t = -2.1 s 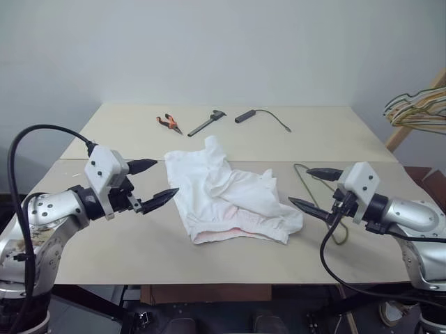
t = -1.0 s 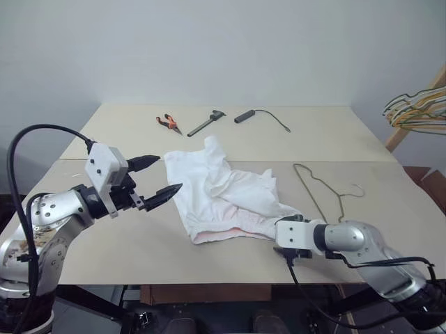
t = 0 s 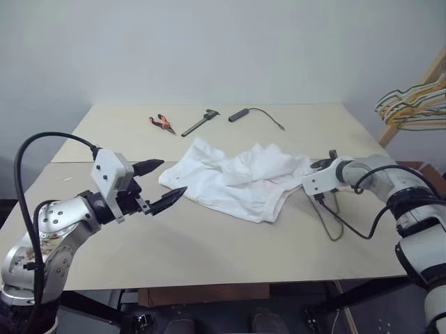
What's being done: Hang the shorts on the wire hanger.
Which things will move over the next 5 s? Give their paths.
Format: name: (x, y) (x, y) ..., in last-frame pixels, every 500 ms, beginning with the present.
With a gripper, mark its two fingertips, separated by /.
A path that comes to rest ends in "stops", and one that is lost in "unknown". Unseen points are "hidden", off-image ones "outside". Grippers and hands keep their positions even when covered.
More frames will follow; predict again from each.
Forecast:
white shorts: (238, 181) (234, 181) (234, 181) (234, 180) (235, 180) (236, 180) (235, 180) (233, 180) (237, 183) (239, 192) (240, 188)
left gripper: (164, 161)/(187, 187) (170, 159)/(192, 186) (171, 159)/(193, 185) (171, 161)/(192, 187) (171, 161)/(192, 187) (171, 161)/(192, 187) (171, 161)/(193, 186) (171, 160)/(194, 186) (152, 180)/(167, 208) (162, 198)/(162, 226) (183, 184)/(183, 196)
right gripper: (309, 166)/(308, 171) (289, 181)/(286, 208) (268, 201)/(264, 221) (262, 204)/(261, 211) (261, 205)/(259, 214) (260, 207)/(258, 218) (258, 206)/(258, 219) (258, 210)/(257, 214) (263, 212)/(263, 215) (275, 211)/(277, 217) (275, 206)/(277, 212)

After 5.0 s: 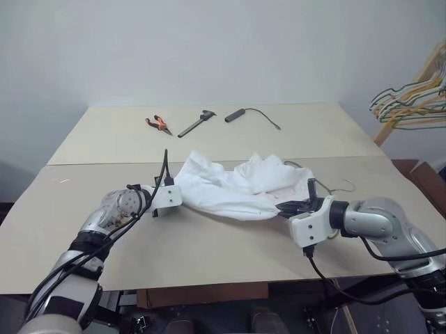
white shorts: (240, 188) (233, 188) (215, 73) (220, 88) (217, 159) (202, 196) (199, 213) (205, 220) (203, 222) (200, 223) (198, 224)
olive green wire hanger: (319, 194) (309, 190) (312, 189) (324, 193) (309, 186) (309, 190) (308, 192) (314, 196) (318, 195) (320, 183) (315, 163)
left gripper: (183, 184)/(183, 196) (163, 201)/(163, 204) (144, 19)/(144, 22) (160, 67)/(160, 70) (169, 194)/(170, 197) (162, 255)/(163, 257) (156, 281)/(154, 291) (159, 281)/(150, 311) (172, 191)/(174, 221) (189, 169)/(196, 196) (198, 162)/(205, 184)
right gripper: (275, 206)/(277, 212) (280, 192)/(282, 198) (270, 48)/(270, 52) (289, 70)/(289, 74) (270, 167)/(272, 173) (267, 202)/(270, 207) (277, 216)/(280, 228) (305, 212)/(305, 240) (330, 214)/(327, 227) (335, 217)/(332, 221) (334, 199)/(333, 202)

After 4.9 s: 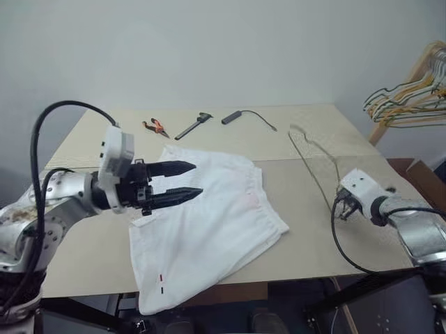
white shorts: (200, 223) (191, 232) (183, 235) (180, 236) (179, 236) (180, 236) (185, 233) (196, 227) (199, 225) stops
olive green wire hanger: (324, 168) (277, 143) (269, 144) (267, 149) (262, 143) (255, 143) (239, 160) (243, 165) (253, 169) (289, 180) (302, 186)
left gripper: (197, 166)/(203, 190) (203, 144)/(210, 160) (225, 159)/(231, 177) (220, 145)/(224, 169) (224, 172)/(228, 184) (218, 178)/(218, 181) (198, 183)/(198, 185) (201, 186)/(201, 189) (195, 184)/(196, 192) (181, 176)/(189, 201) (185, 179)/(195, 209)
right gripper: (337, 212)/(335, 215) (322, 145)/(322, 148) (314, 145)/(314, 148) (312, 146)/(312, 150) (308, 139)/(308, 143) (305, 139)/(304, 147) (304, 143)/(295, 172) (282, 174)/(279, 194) (284, 195)/(283, 198) (308, 217)/(308, 220) (310, 223)/(310, 226)

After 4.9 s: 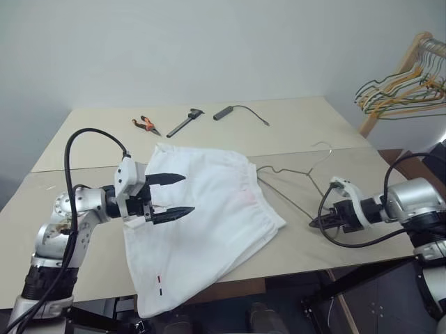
white shorts: (199, 225) (202, 223) (204, 221) (206, 220) (204, 220) (203, 213) (197, 216) (187, 223) (185, 224) (185, 225) (183, 229)
olive green wire hanger: (302, 186) (302, 186) (289, 186) (282, 182) (275, 177) (265, 150) (243, 148) (226, 157) (226, 157) (223, 149) (218, 151)
left gripper: (186, 177)/(195, 208) (183, 183)/(193, 213) (179, 181)/(190, 212) (175, 183)/(187, 214) (175, 178)/(187, 209) (172, 163)/(183, 196) (179, 137)/(185, 172) (194, 138)/(191, 171) (193, 170)/(192, 172) (190, 169)/(189, 171) (186, 177)/(186, 179)
right gripper: (309, 223)/(309, 225) (312, 225)/(312, 227) (298, 223)/(298, 225) (291, 216)/(291, 219) (284, 210)/(284, 212) (288, 184)/(288, 187) (279, 179)/(279, 182) (268, 186)/(268, 189) (268, 186)/(268, 189) (285, 168)/(280, 185) (299, 190)/(283, 207)

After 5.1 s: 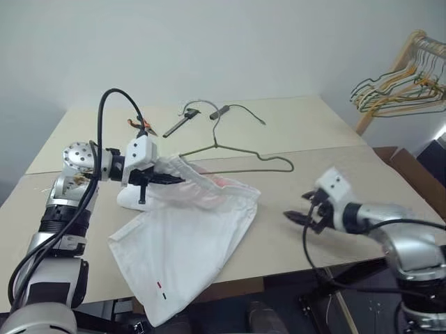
white shorts: (183, 230) (179, 230) (179, 230) (200, 224) (213, 220) (215, 220) (218, 217) (224, 210) (230, 204) (230, 209) (233, 214)
olive green wire hanger: (217, 152) (218, 150) (218, 151) (215, 161) (216, 157) (216, 161) (218, 161) (222, 157) (226, 153) (225, 161) (230, 164)
left gripper: (185, 179)/(185, 181) (185, 178)/(185, 180) (185, 179)/(185, 181) (180, 184)/(179, 186) (183, 183)/(183, 185) (184, 183)/(183, 185) (185, 182)/(185, 184) (189, 180)/(189, 182) (193, 177)/(192, 180) (190, 182)/(189, 184) (195, 184)/(194, 186)
right gripper: (302, 196)/(283, 213) (253, 194)/(236, 204) (244, 197)/(238, 201) (264, 187)/(264, 189) (280, 180)/(279, 182) (282, 179)/(282, 181) (282, 178)/(278, 185) (281, 176)/(271, 191) (279, 174)/(264, 198) (285, 157)/(278, 185) (269, 173)/(265, 190)

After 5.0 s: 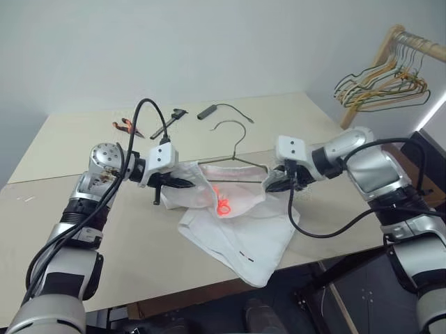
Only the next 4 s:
white shorts: (233, 214) (267, 210) (309, 203) (364, 191) (399, 198) (400, 207) (405, 220) (401, 247) hidden
olive green wire hanger: (230, 164) (284, 165) (350, 164) (430, 159) hidden hidden hidden hidden hidden
left gripper: (195, 184)/(194, 186) (207, 157)/(212, 167) (221, 122)/(234, 141) (233, 93)/(252, 120) (230, 102)/(249, 129) (226, 106)/(247, 135) (215, 122)/(238, 145) (187, 143)/(210, 167) (167, 182)/(187, 207)
right gripper: (269, 173)/(265, 190) (307, 189)/(307, 193) (357, 196)/(357, 200) (417, 196)/(417, 199) outside (422, 182)/(421, 185) outside (326, 111)/(295, 130) (270, 173)/(261, 200)

